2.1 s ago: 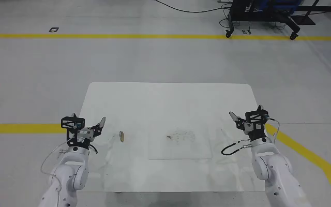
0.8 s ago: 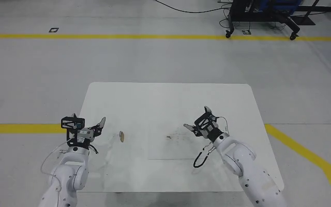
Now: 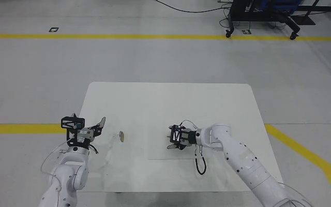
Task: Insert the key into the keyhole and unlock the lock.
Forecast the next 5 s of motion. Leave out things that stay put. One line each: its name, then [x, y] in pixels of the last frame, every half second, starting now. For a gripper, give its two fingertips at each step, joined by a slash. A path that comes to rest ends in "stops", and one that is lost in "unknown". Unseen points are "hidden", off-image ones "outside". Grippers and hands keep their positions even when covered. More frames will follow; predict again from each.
small metal key: [169, 137] [169, 137] [169, 135] [170, 134] [172, 134] [177, 131] [177, 128] [173, 126] [164, 120] [159, 118] [158, 118]
white sheet of paper: [179, 141] [179, 140] [178, 139] [179, 139] [181, 138] [185, 139] [186, 145] stops
robot's left gripper: [75, 115]/[108, 119] [75, 115]/[108, 119] [75, 115]/[108, 119] [75, 115]/[108, 119] [117, 102]/[146, 122] [147, 111]/[163, 136] [138, 102]/[158, 124] [118, 93]/[145, 113] [131, 100]/[144, 110] [143, 110]/[143, 121] [153, 117]/[154, 126]
robot's right gripper: [168, 150]/[171, 127] [168, 138]/[168, 137] [168, 135]/[168, 135] [169, 134]/[169, 134] [171, 134]/[171, 134] [176, 131]/[176, 131] [177, 127]/[177, 127] [175, 127]/[175, 126] [166, 118]/[166, 118] [160, 114]/[160, 114] [159, 114]/[159, 114]

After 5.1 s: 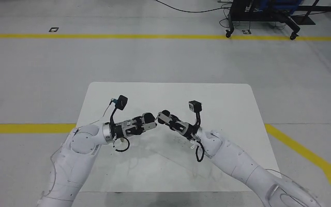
small metal key: [157, 118] [156, 119] [156, 118] [155, 117] [159, 126] [162, 135] [164, 134] [166, 134] [170, 132] stops
robot's left gripper: [154, 118]/[156, 126] [156, 119]/[158, 124] [155, 119]/[155, 119] [152, 114]/[152, 115] [159, 128]/[159, 128] [161, 134]/[161, 134] [161, 135]/[162, 135] [158, 127]/[160, 137] [143, 115]/[151, 132] [106, 133]/[130, 152] [112, 133]/[132, 142]
robot's right gripper: [159, 115]/[159, 114] [157, 117]/[157, 117] [157, 118]/[157, 118] [160, 126]/[156, 118] [162, 136]/[160, 126] [161, 138]/[160, 133] [161, 136]/[161, 136] [167, 135]/[167, 135] [171, 133]/[171, 133] stops

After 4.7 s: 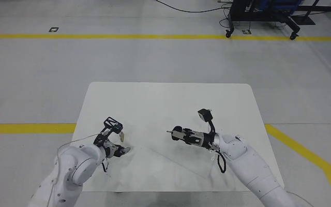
brass padlock: [122, 137] [122, 137] [123, 136] [123, 136] [123, 136] [122, 137] [121, 137] [121, 138] [121, 137] [123, 136] [129, 130]
robot's left gripper: [107, 135]/[132, 151] [117, 133]/[129, 138] [122, 135]/[123, 135] [123, 134]/[124, 135] [121, 133]/[125, 135] [122, 133]/[122, 133] stops

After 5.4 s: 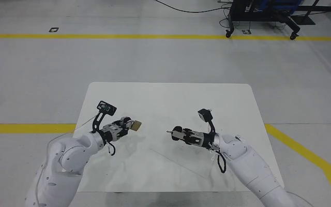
small metal key: [170, 132] [163, 133] [156, 124] [157, 119] [157, 114] [160, 112] [159, 114] [155, 119] [153, 119] [152, 117] [152, 116]
brass padlock: [133, 125] [147, 116] [145, 115] [145, 115] [146, 115] [146, 113] [146, 112] [145, 111] [144, 110] [146, 111] [147, 111]
robot's left gripper: [133, 122]/[133, 122] [146, 112]/[147, 112] [145, 112]/[145, 112] [151, 122]/[151, 122] [150, 116]/[150, 115] [149, 106]/[149, 106] [149, 109]/[149, 109] [148, 108]/[148, 108] stops
robot's right gripper: [171, 133]/[171, 133] [165, 134]/[165, 133] [157, 125]/[157, 124] [154, 114]/[154, 114] [158, 114]/[158, 114] [162, 112]/[162, 112] [155, 117]/[155, 117] [158, 117]/[158, 117] [153, 121]/[153, 121] [152, 118]/[152, 118] [152, 117]/[152, 117]

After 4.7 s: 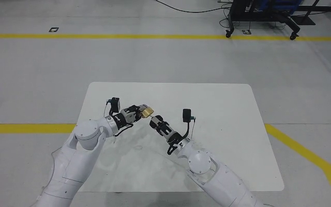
small metal key: [152, 117] [152, 116] [153, 114] [152, 113] [152, 115] [151, 117] [151, 117] [150, 114] [150, 113] [152, 114] [155, 111]
robot's right gripper: [152, 117]/[152, 117] [152, 116]/[152, 116] [153, 114]/[153, 114] [153, 110]/[157, 117] [164, 107]/[161, 114] [151, 113]/[151, 113] [152, 114]/[152, 114] [152, 118]/[151, 122] [151, 115]/[148, 122] [151, 116]/[151, 116] [156, 111]/[156, 111]

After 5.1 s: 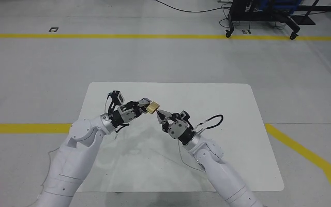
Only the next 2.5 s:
small metal key: [156, 110] [154, 111] [152, 124] [162, 136] [170, 145] [169, 145]
brass padlock: [151, 106] [148, 105] [151, 115] [160, 129] [166, 140] [166, 139]
robot's left gripper: [149, 100]/[149, 100] [147, 98]/[147, 98] [155, 106]/[155, 106] [172, 137]/[172, 137] [163, 134]/[165, 135] [153, 112]/[176, 115]
robot's right gripper: [158, 110]/[158, 110] [163, 104]/[155, 114] [228, 90]/[199, 103] [236, 90]/[206, 102] stops

